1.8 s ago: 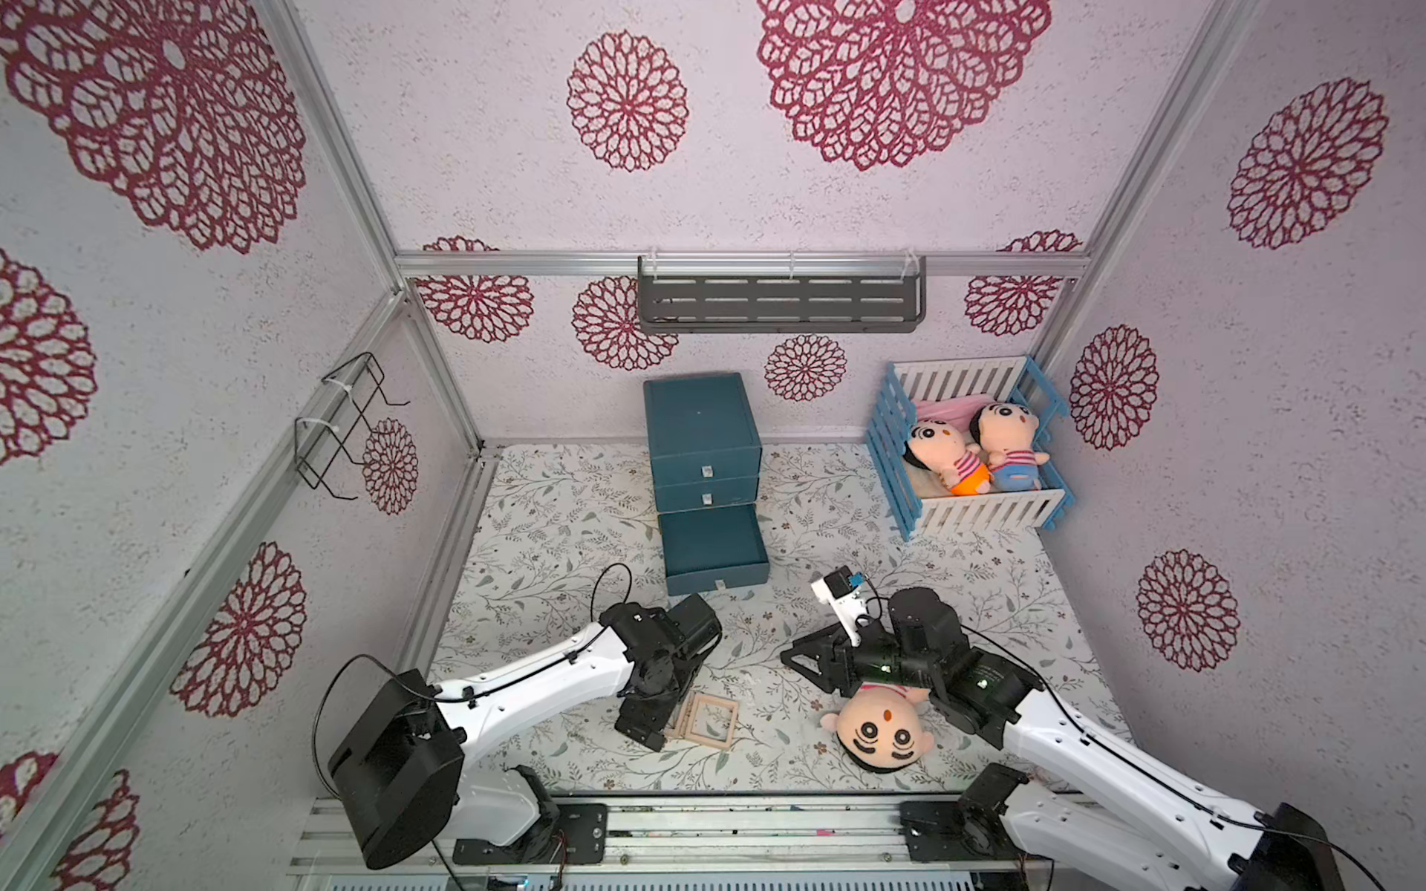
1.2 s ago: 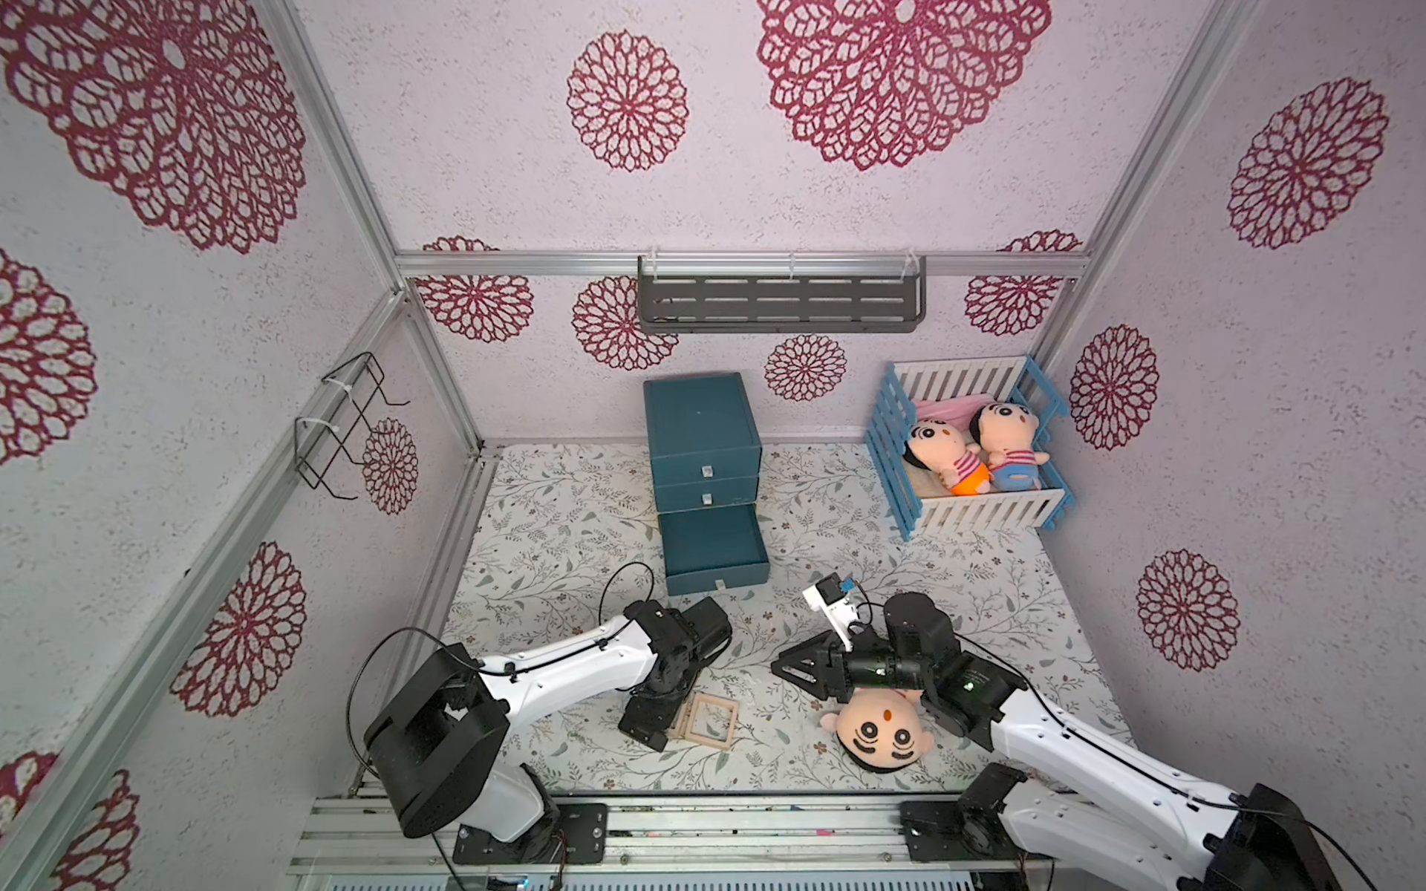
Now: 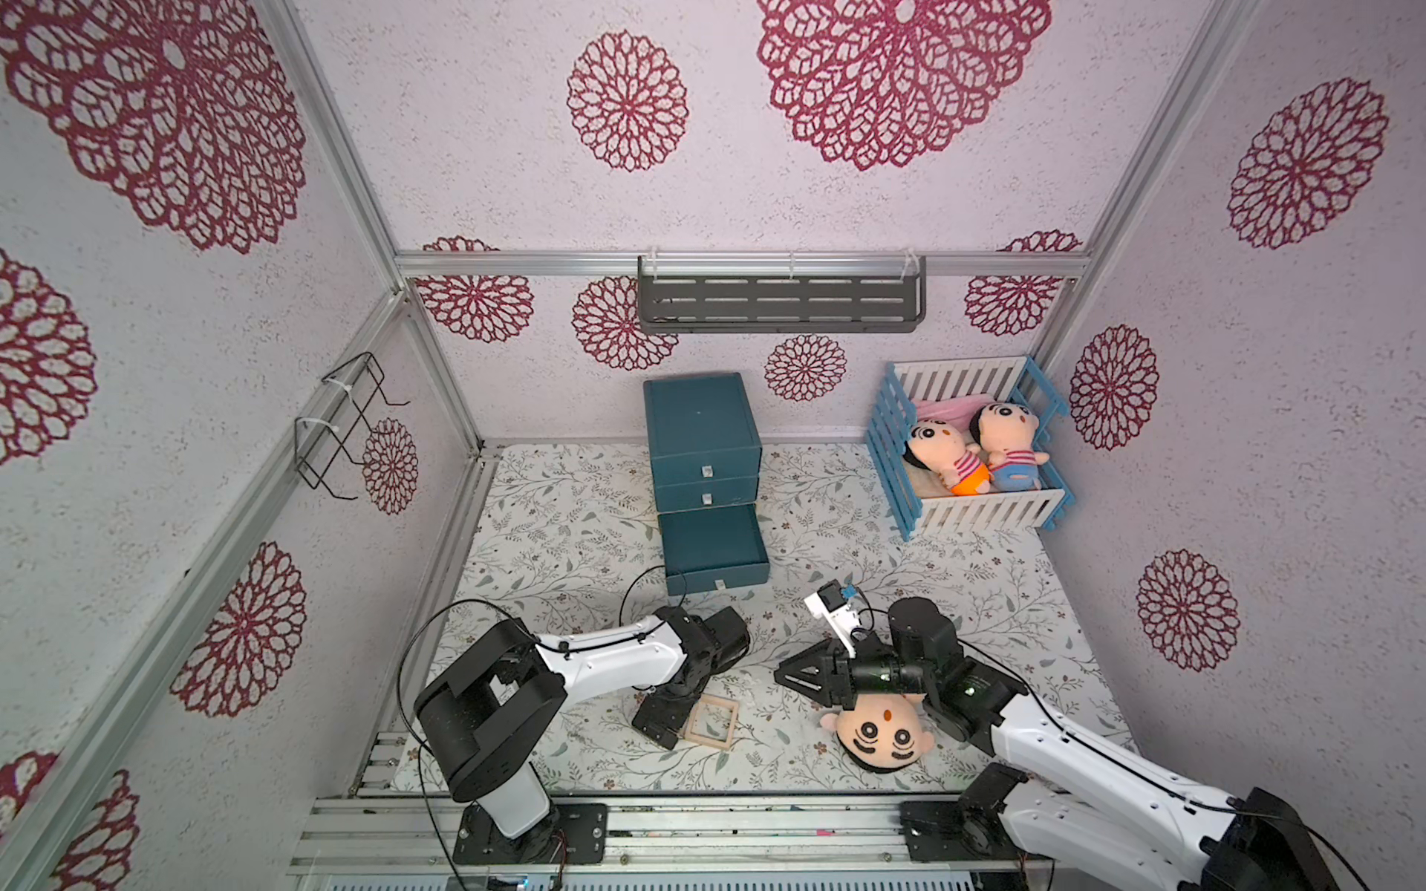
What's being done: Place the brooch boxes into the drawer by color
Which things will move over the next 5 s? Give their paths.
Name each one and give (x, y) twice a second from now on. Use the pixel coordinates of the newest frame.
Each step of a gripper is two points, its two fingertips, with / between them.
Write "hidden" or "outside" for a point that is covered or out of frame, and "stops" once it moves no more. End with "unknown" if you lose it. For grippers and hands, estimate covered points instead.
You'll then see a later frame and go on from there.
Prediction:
peach square brooch box: hidden hidden hidden hidden (688, 579) (706, 555) (717, 546) (729, 541) hidden hidden hidden
robot's left gripper: (659, 739)/(687, 684) (661, 735)/(684, 693) (649, 726)/(672, 684) (644, 663)/(674, 626) (669, 583)/(711, 565) (683, 558)/(724, 548) (699, 548)/(738, 537) (703, 547)/(741, 537) (720, 540)/(761, 532) (720, 545)/(759, 538) (728, 549)/(767, 544)
robot's right gripper: (774, 678)/(780, 670) (774, 679)/(779, 671) (774, 672)/(779, 665) (781, 649)/(787, 643) (798, 611)/(805, 610) (806, 591)/(815, 592) (812, 581)/(821, 583) stops

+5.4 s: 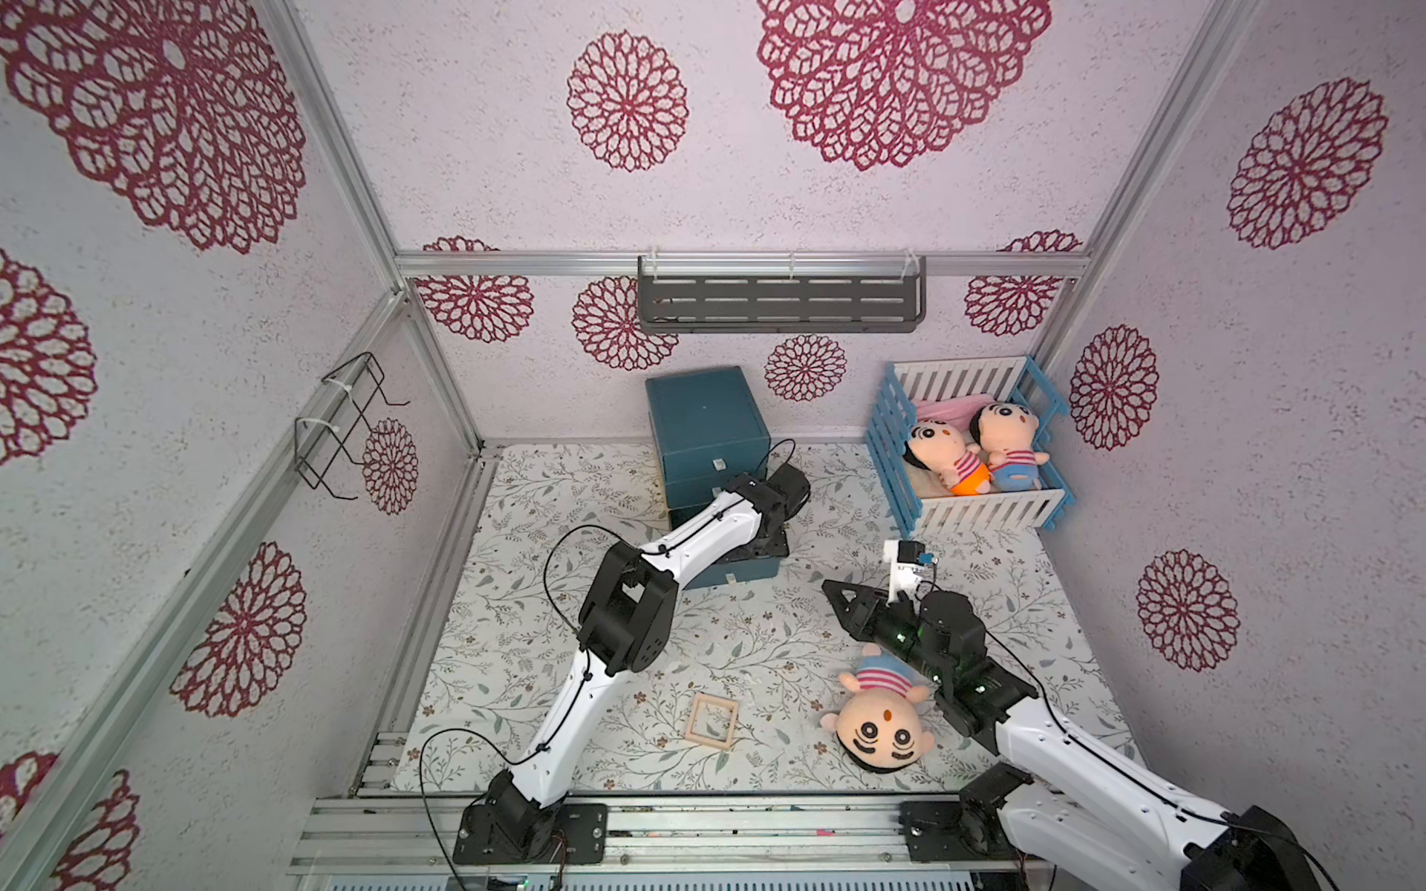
robot's left gripper: (726, 554)/(767, 549) (719, 550)/(768, 545) (705, 541)/(762, 536) (706, 650)/(766, 665) (698, 686)/(759, 700) (688, 711)/(748, 722) (689, 714)/(748, 724) (683, 724)/(742, 733) (693, 727)/(741, 734) (685, 705)/(732, 706) (664, 599)/(707, 585)
robot's right gripper: (823, 584)/(832, 586) (823, 584)/(831, 586) (822, 593)/(831, 594) (801, 625)/(811, 622) (805, 643)/(814, 638) (797, 681)/(806, 676) (797, 687)/(805, 682) (796, 688)/(804, 683) (796, 689)/(804, 684) (798, 686)/(805, 682) (810, 635)/(817, 634)

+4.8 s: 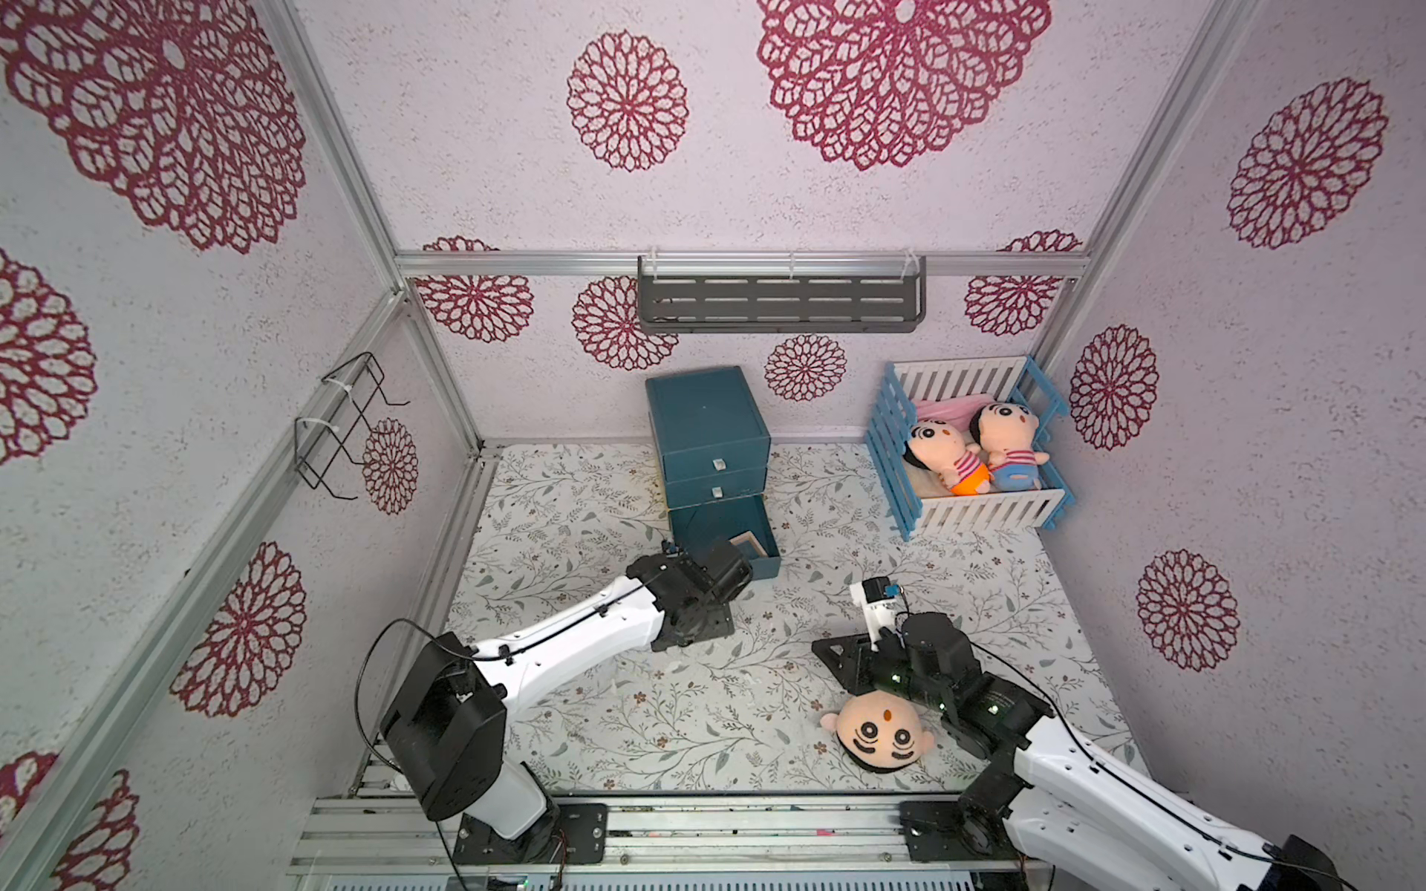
robot's left gripper: (670, 631)/(715, 620) (663, 568)/(704, 555) (677, 550)/(716, 538) (678, 553)/(716, 543) (678, 558)/(716, 550) (680, 556)/(717, 551) (674, 558)/(720, 553) (674, 535)/(720, 524) (659, 486)/(707, 462) (633, 451)/(673, 424) (643, 449)/(674, 429)
robot's right gripper: (811, 648)/(819, 646) (808, 621)/(815, 620) (802, 592)/(809, 592) (806, 589)/(812, 589) (807, 588)/(814, 588) (808, 588)/(815, 588) (807, 588)/(814, 588) (803, 588)/(810, 588) (789, 598)/(794, 600) (777, 595)/(780, 598) (764, 595)/(766, 601)

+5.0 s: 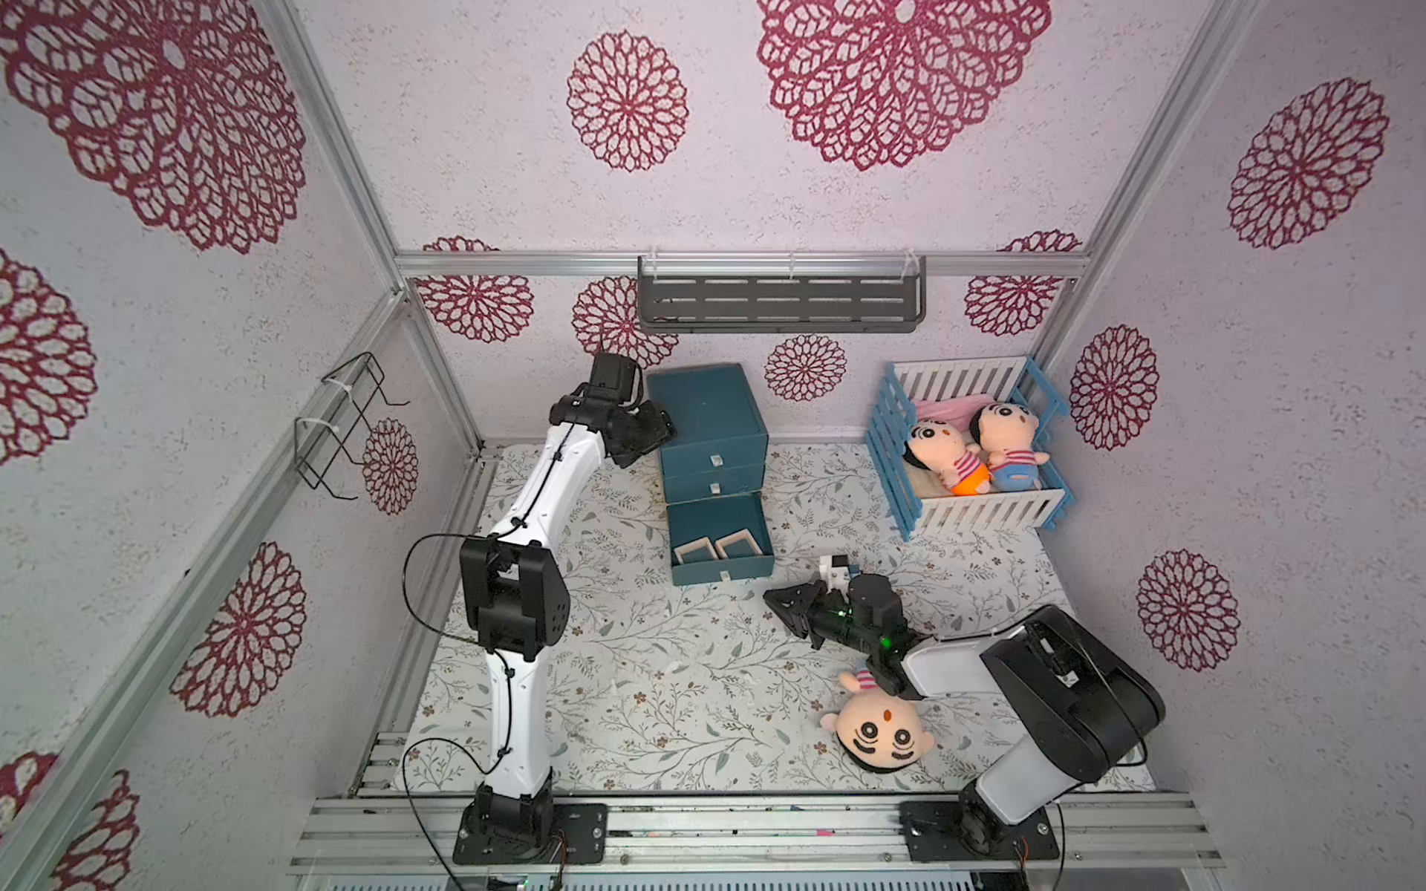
peach square brooch box: (738, 546) (738, 546) (738, 546) (738, 546) (738, 546) (738, 544) (736, 531) (732, 516) hidden hidden hidden
peach square brooch box: (695, 552) (695, 552) (695, 552) (695, 552) (695, 552) (695, 551) (695, 540) (692, 523) hidden hidden hidden
teal drawer: (720, 539) (720, 539) (720, 539) (720, 539) (720, 539) (720, 538) (720, 527) (716, 512) (714, 498) stops
robot's right gripper: (764, 595)/(766, 601) (735, 586)/(736, 594) (727, 576)/(730, 591) (724, 578)/(726, 592) (727, 571)/(728, 575) (728, 572)/(728, 573) (732, 558)/(732, 559) (725, 540)/(725, 542) (720, 521)/(720, 522) (717, 510)/(717, 511) (723, 509)/(728, 531)

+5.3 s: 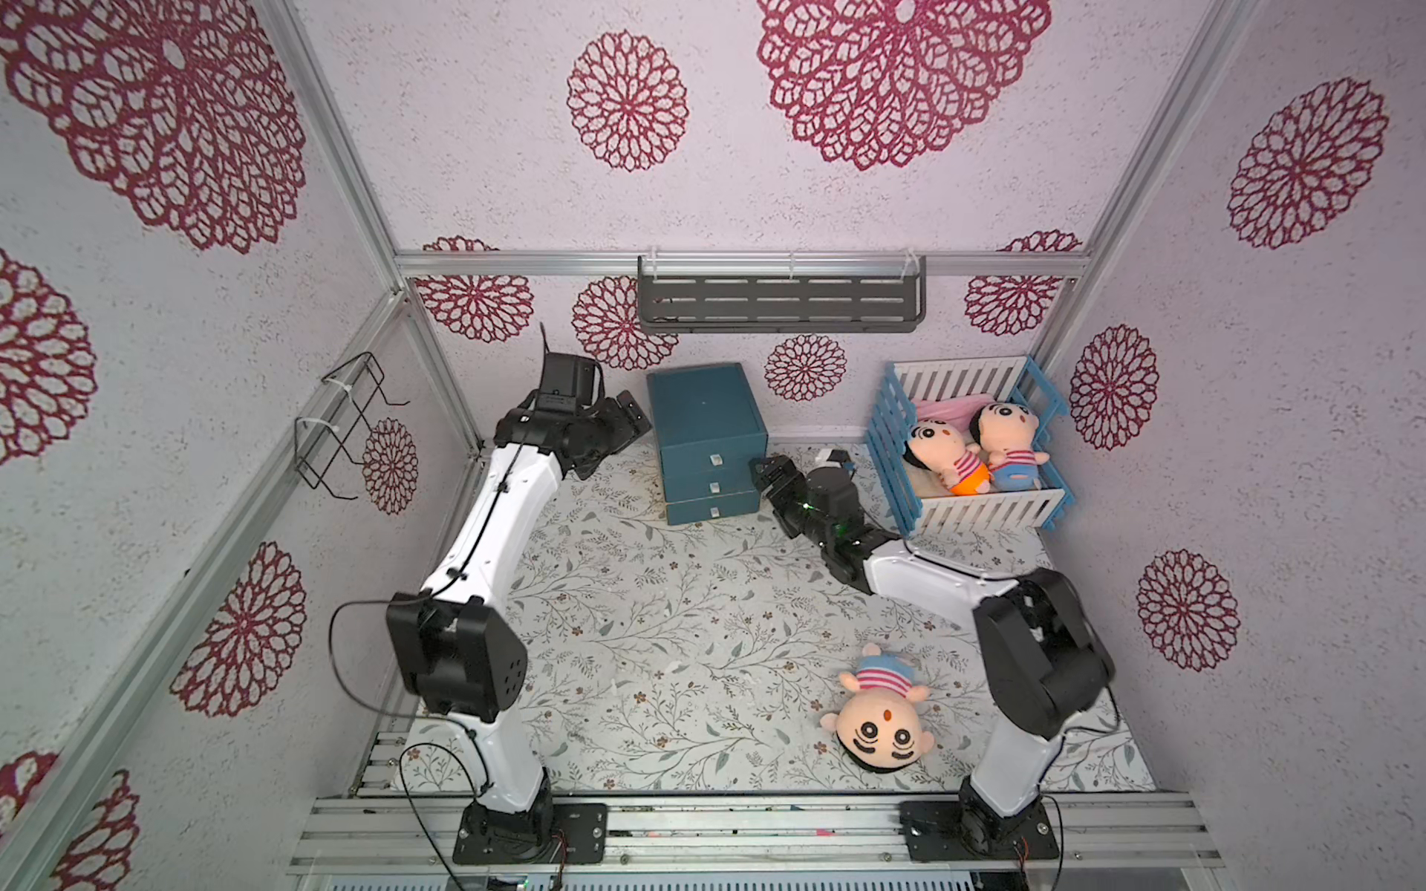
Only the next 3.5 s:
robot's left gripper: (603, 453)/(645, 419) (551, 484)/(601, 450) (487, 570)/(545, 546) (471, 572)/(526, 549) (478, 582)/(531, 561) (472, 564)/(526, 541) stops
robot's right gripper: (752, 462)/(774, 496) (848, 436)/(895, 460) (952, 517)/(1017, 547) (939, 557)/(1002, 581) (929, 553)/(991, 572) (925, 563)/(986, 575) (919, 547)/(978, 557) (919, 548)/(978, 558)

